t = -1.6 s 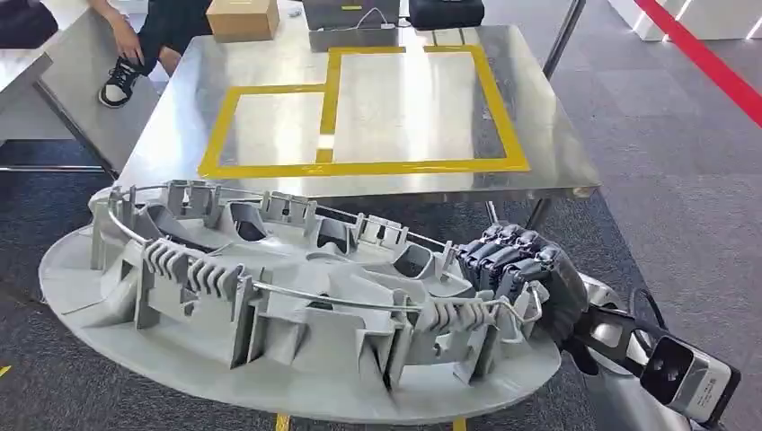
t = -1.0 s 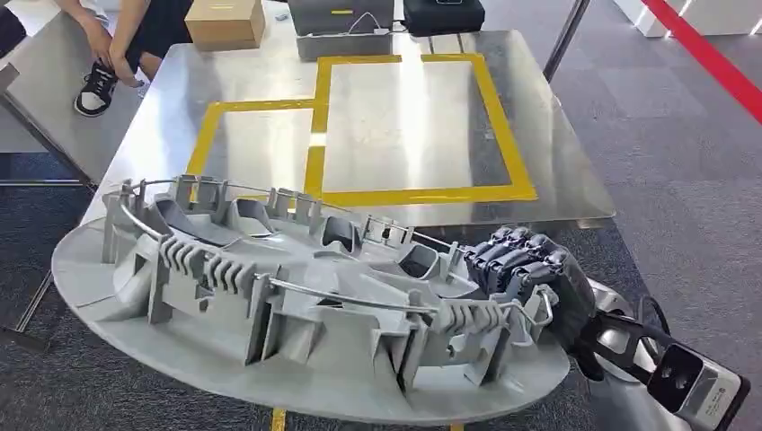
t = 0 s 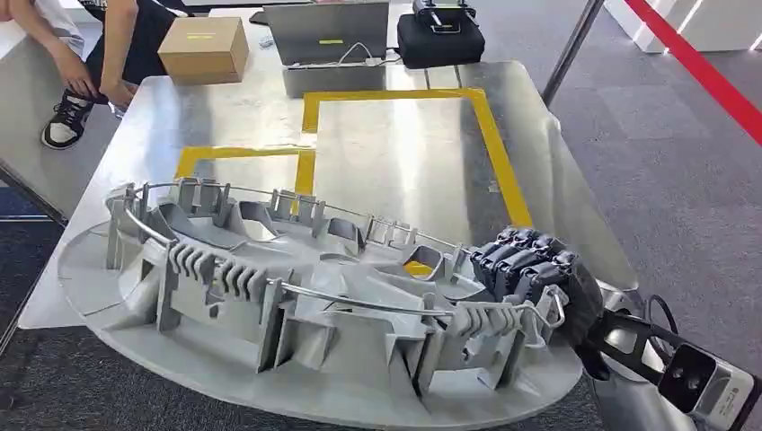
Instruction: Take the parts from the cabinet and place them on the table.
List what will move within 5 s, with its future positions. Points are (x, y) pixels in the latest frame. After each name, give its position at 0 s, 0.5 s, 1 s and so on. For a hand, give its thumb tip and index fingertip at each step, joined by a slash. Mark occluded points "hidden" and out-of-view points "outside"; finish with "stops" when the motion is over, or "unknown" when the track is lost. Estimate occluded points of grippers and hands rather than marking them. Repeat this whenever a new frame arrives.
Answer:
gray plastic hubcap: (319, 308) (326, 284) (333, 260) (409, 227) (485, 194) (468, 189) (427, 191) (416, 196) stops
right robot hand: (519, 310)/(474, 262) (495, 301)/(467, 257) (472, 293)/(460, 252) (480, 256)/(477, 224) (488, 218)/(494, 196) (460, 211)/(467, 191) (423, 212)/(428, 192) (422, 217)/(431, 179) (431, 223)/(444, 164) (480, 280)/(510, 193) (569, 367)/(621, 261)
human hand on the left: (94, 86)/(88, 96) (83, 90)/(76, 101) (73, 94)/(64, 105) (72, 102)/(64, 112) (70, 109)/(64, 120) (69, 111)/(63, 122) (68, 112)/(62, 123) (71, 110)/(65, 120) (74, 107)/(68, 117) (75, 103)/(69, 114) (76, 98)/(70, 109)
human hand on the right: (133, 94)/(127, 110) (121, 99)/(120, 112) (108, 104)/(112, 114) (105, 111)/(107, 123) (102, 118)/(102, 132) (100, 120)/(101, 133) (99, 120)/(100, 133) (100, 117)/(101, 130) (102, 113)/(103, 126) (102, 110)/(103, 124) (106, 109)/(105, 124)

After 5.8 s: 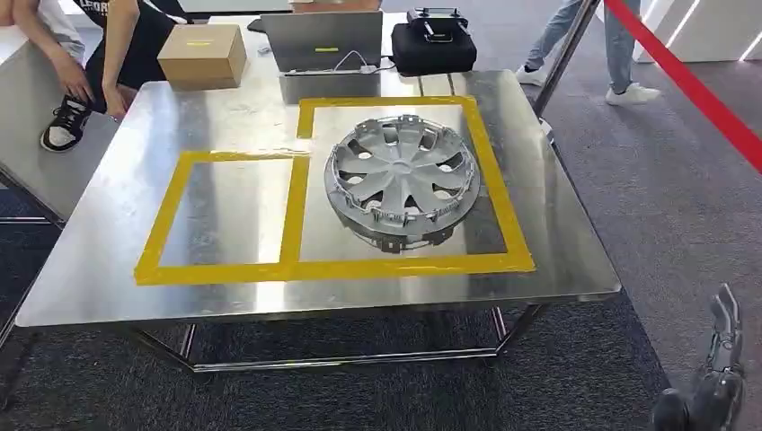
gray plastic hubcap: (402, 175) (390, 149) (393, 125) (392, 103) (397, 83) (399, 72) (402, 62) (400, 57) (399, 54) (399, 54) (408, 53)
right robot hand: (662, 399)/(718, 298) (611, 386)/(638, 324) outside outside outside outside outside outside outside outside outside
human hand on the left: (90, 92)/(85, 102) (96, 85)/(90, 95) (102, 69)/(96, 78) (110, 57)/(104, 66) (119, 45)/(113, 54) (127, 40)/(121, 48) (138, 35)/(134, 45) (140, 34)/(135, 43) (142, 32)/(137, 42) (142, 32)/(137, 42) (155, 29)/(150, 38)
human hand on the right: (126, 107)/(119, 119) (132, 91)/(126, 104) (142, 75)/(135, 88) (150, 64)/(143, 77) (160, 51)/(153, 65) (166, 44)/(160, 59) (177, 44)/(169, 58) (178, 41)/(171, 56) (180, 39)/(173, 55) (180, 39)/(173, 55) (192, 36)/(185, 51)

